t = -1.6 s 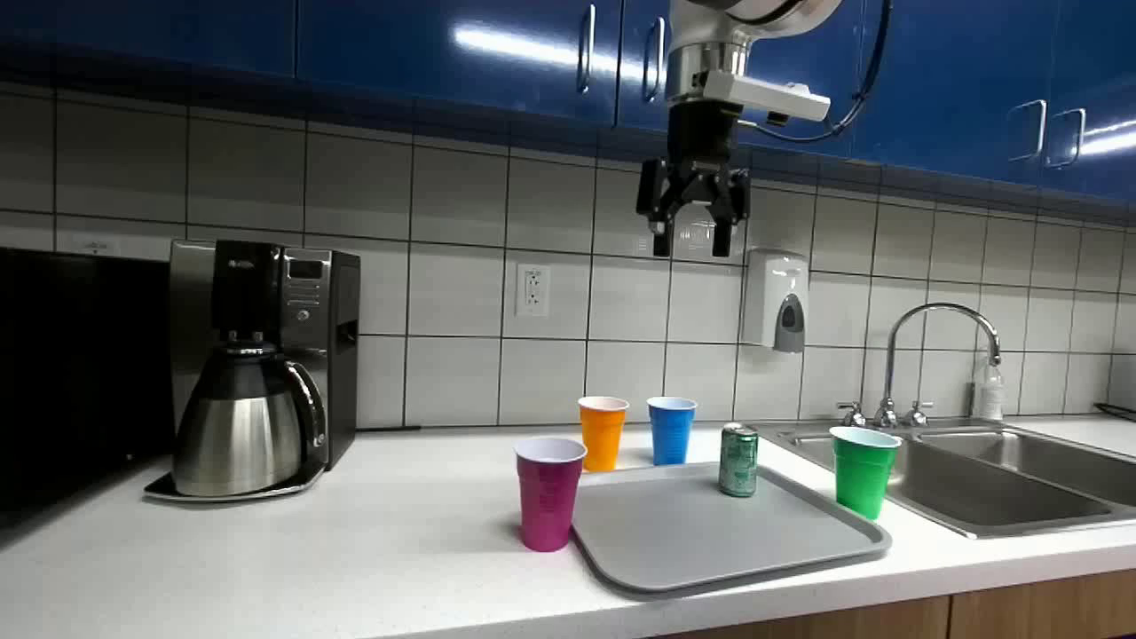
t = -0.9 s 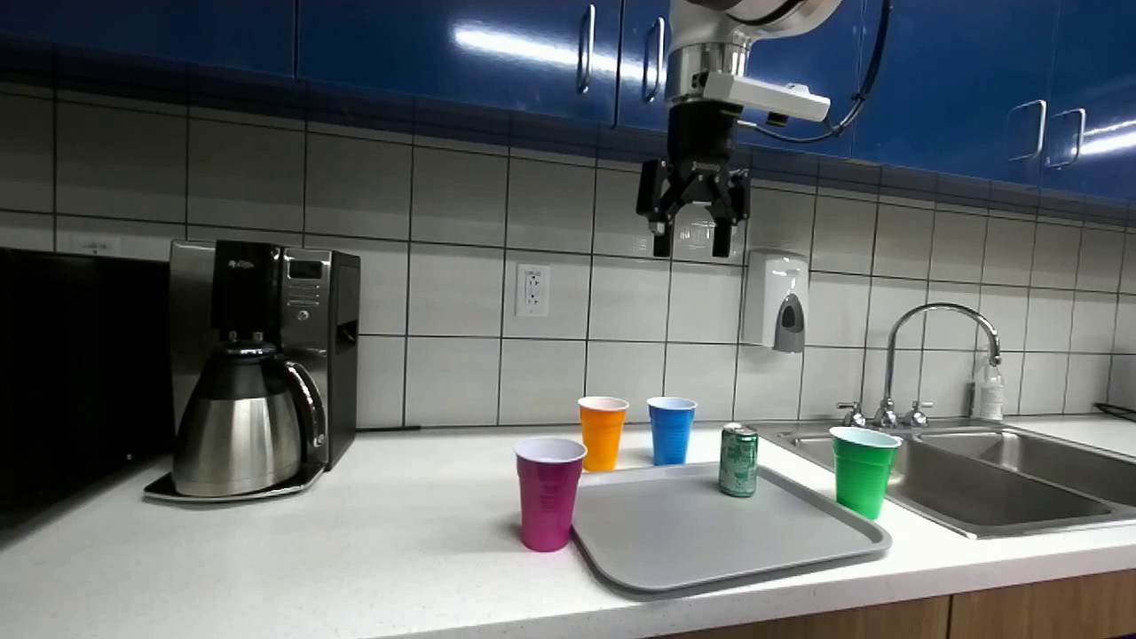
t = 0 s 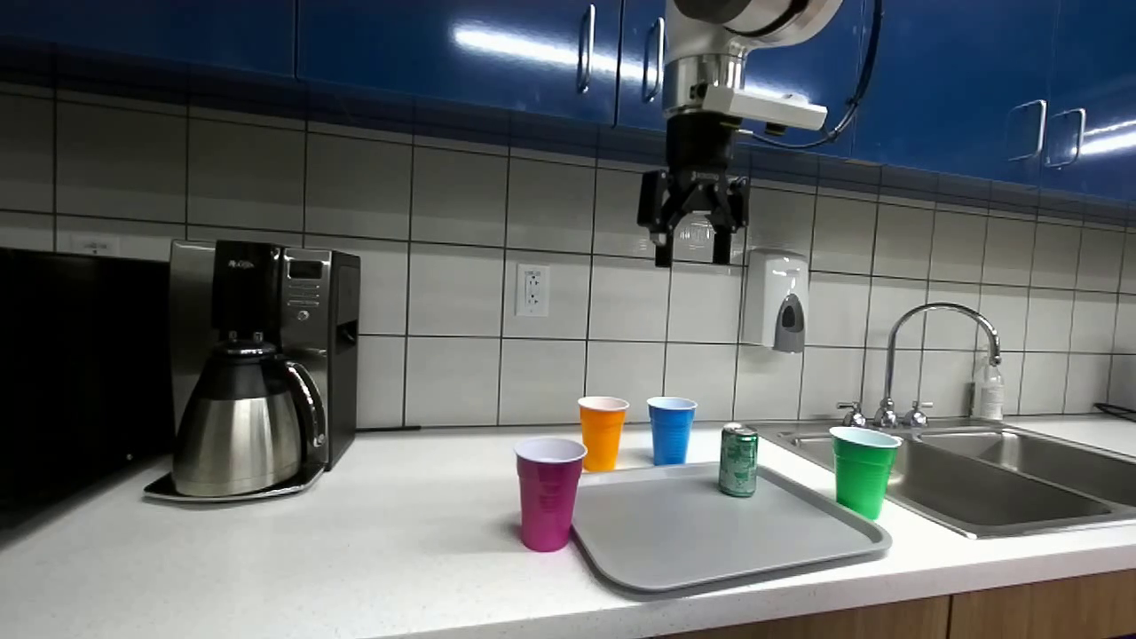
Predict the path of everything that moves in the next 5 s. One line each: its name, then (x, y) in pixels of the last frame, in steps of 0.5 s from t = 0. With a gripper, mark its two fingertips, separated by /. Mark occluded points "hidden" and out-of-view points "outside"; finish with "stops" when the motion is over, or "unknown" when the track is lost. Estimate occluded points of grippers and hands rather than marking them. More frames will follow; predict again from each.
magenta plastic cup: (548, 493) (548, 493) (548, 493) (548, 493) (548, 493) (548, 493) (548, 493) (547, 493) (542, 493) (525, 473) (524, 440)
gripper: (717, 264)/(667, 268) (697, 311)/(650, 317) (682, 357)/(636, 368) (658, 371)/(616, 386) (632, 399)/(590, 415) (609, 418)/(567, 435) (590, 434)/(548, 453) (578, 453)/(547, 468) (567, 465)/(560, 468) (549, 449)/(548, 450) (540, 418)/(538, 418)

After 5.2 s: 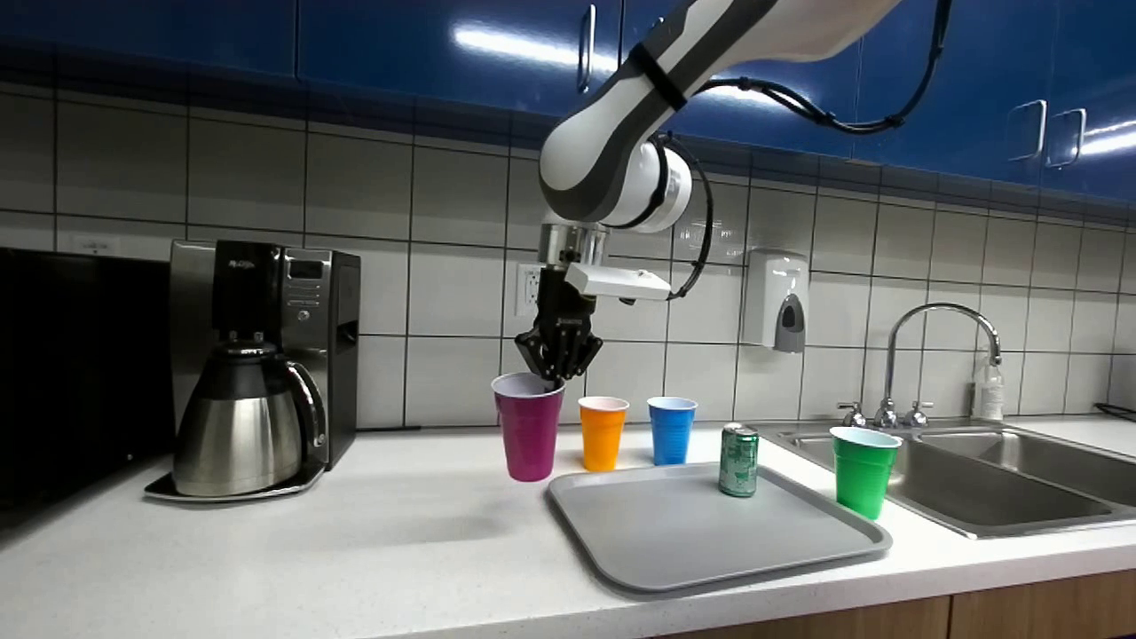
magenta plastic cup: (529, 426) (570, 447) (605, 471) (628, 490) (636, 496) (639, 498) stops
gripper: (553, 406)/(551, 406) (592, 416)/(591, 417) (627, 449)/(626, 450) (646, 465)/(645, 465) (652, 470)/(651, 470) (652, 467)/(651, 468) (662, 460)/(647, 470) (670, 421)/(647, 439) (667, 395)/(641, 410) (656, 388)/(625, 402) (633, 390)/(602, 404)

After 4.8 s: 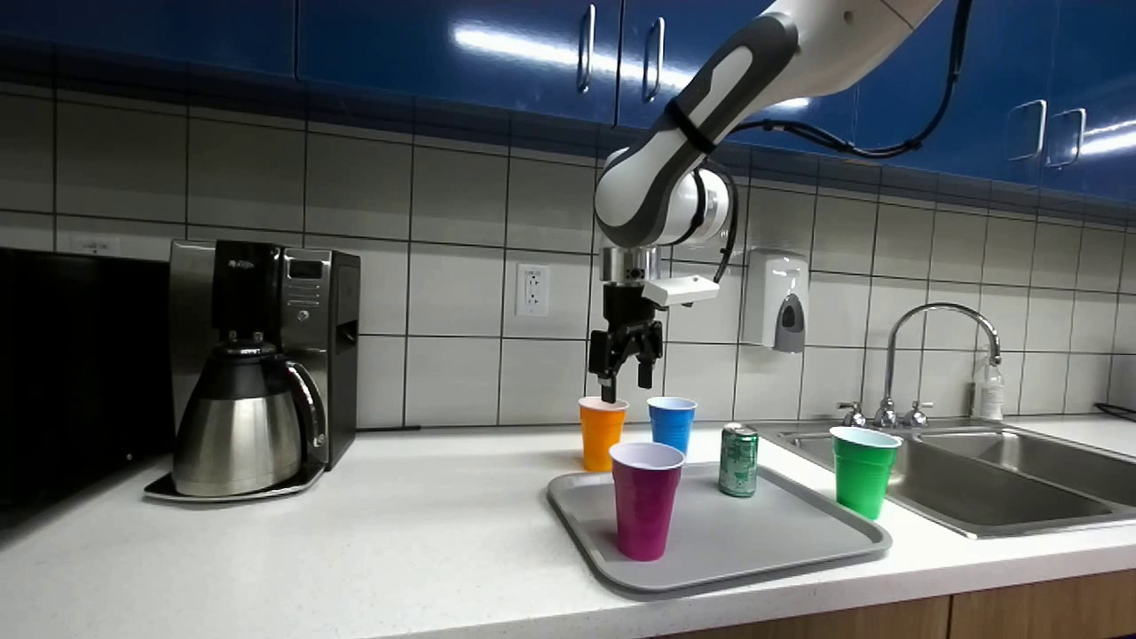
orange plastic cup: (602, 433) (602, 433) (602, 433) (602, 433) (602, 433) (602, 433) (599, 432) (594, 420) (586, 398) (599, 399) (617, 414)
gripper: (642, 388)/(611, 402) (623, 397)/(592, 411) (607, 400)/(576, 413) (594, 401)/(563, 414) (597, 411)/(566, 425) (591, 419)/(573, 428) (585, 419)/(584, 420) (583, 412)/(581, 413) (568, 382)/(567, 383) (584, 387)/(583, 388) (606, 400)/(605, 401)

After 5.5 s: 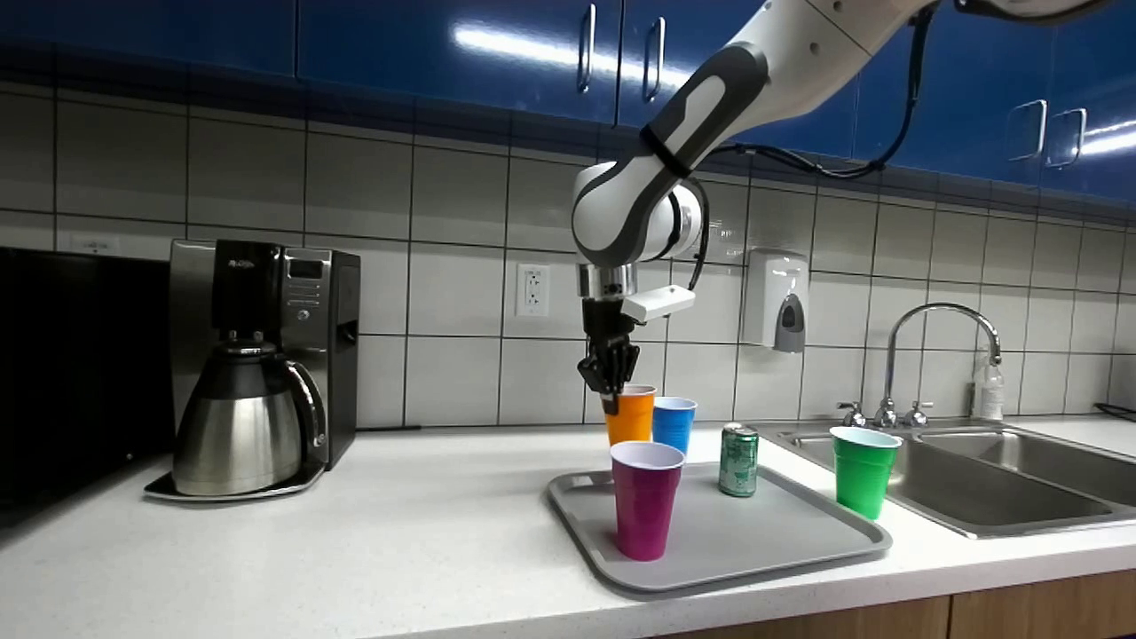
orange plastic cup: (628, 426) (630, 439) (632, 451) stops
gripper: (613, 413)/(612, 413) (614, 428)/(613, 429) (616, 439)/(615, 440) (624, 429)/(610, 439) (634, 392)/(603, 410) (649, 382)/(615, 399) (677, 372)/(641, 386) (697, 378)/(660, 392) (709, 380)/(671, 393) (722, 384)/(682, 395) (723, 390)/(683, 402)

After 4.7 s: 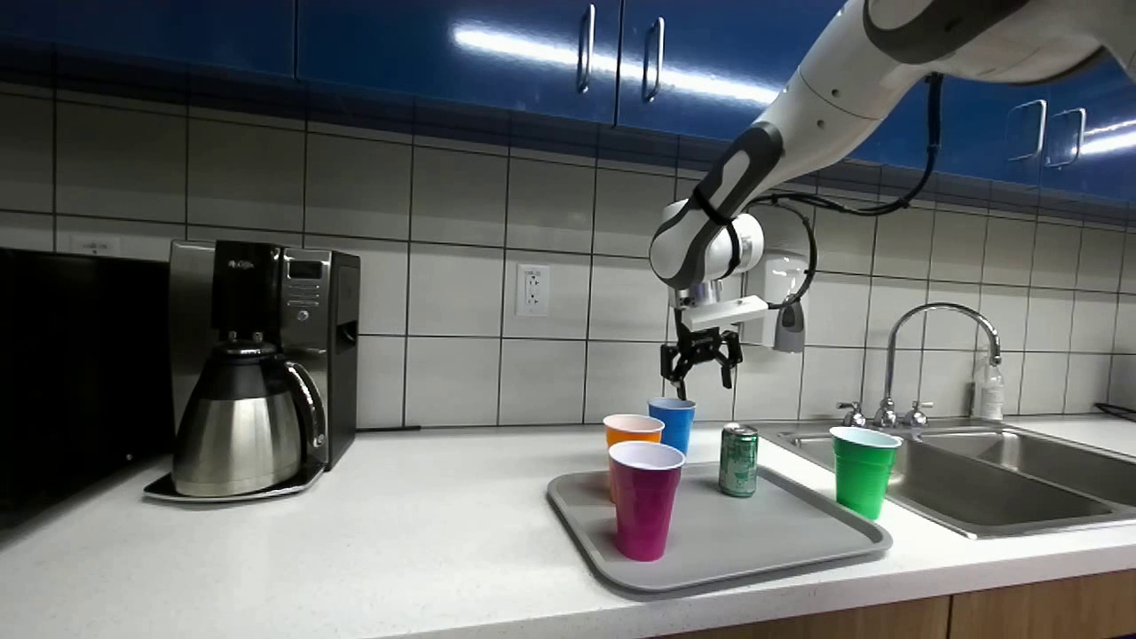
blue plastic cup: (671, 431) (671, 431) (671, 431) (668, 425) (662, 414) (657, 403) (656, 395) (662, 385) (673, 378) (690, 395) (706, 414)
gripper: (725, 387)/(685, 399) (721, 392)/(681, 404) (714, 408)/(685, 417) (699, 415)/(694, 416) (688, 403)/(685, 404) (676, 385)/(673, 385) (676, 378)/(673, 379) (684, 368)/(681, 368) (696, 355)/(693, 355) (712, 373)/(708, 373) (730, 392)/(726, 392)

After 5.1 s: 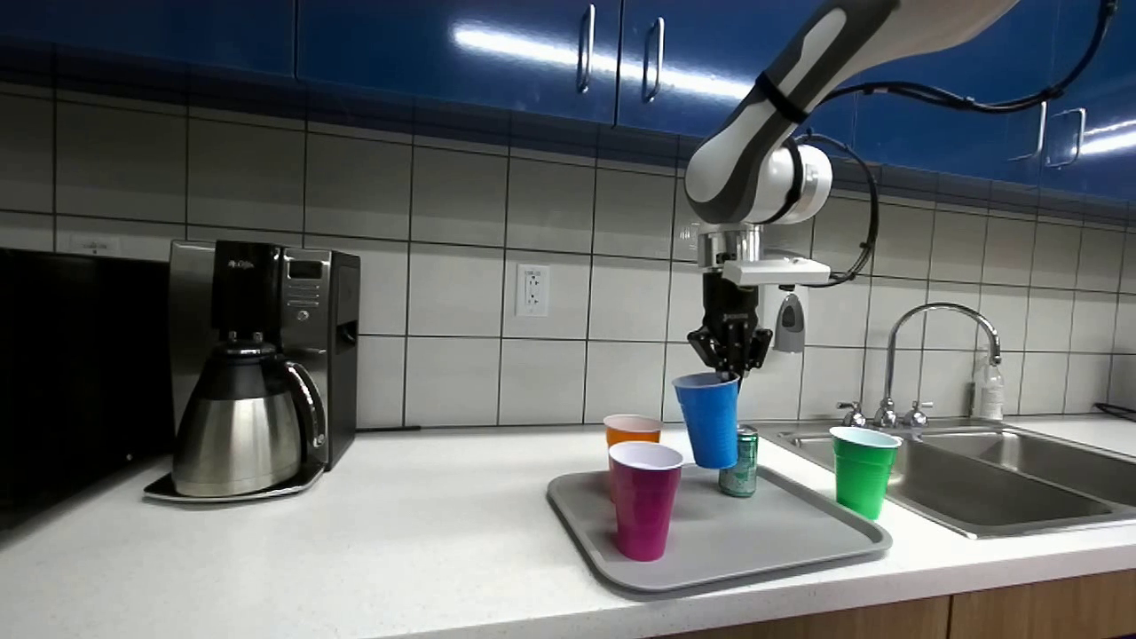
blue plastic cup: (710, 419) (721, 445) (722, 460) (729, 463) (737, 467) (732, 472) (728, 477) stops
gripper: (733, 396)/(730, 396) (743, 419)/(740, 419) (742, 433)/(740, 434) (754, 441)/(751, 441) (754, 441)/(752, 442) (750, 445)/(748, 446) (743, 449)/(740, 450) (742, 448)/(724, 455) (749, 438)/(717, 449) (758, 422)/(726, 432) (777, 400)/(742, 409)

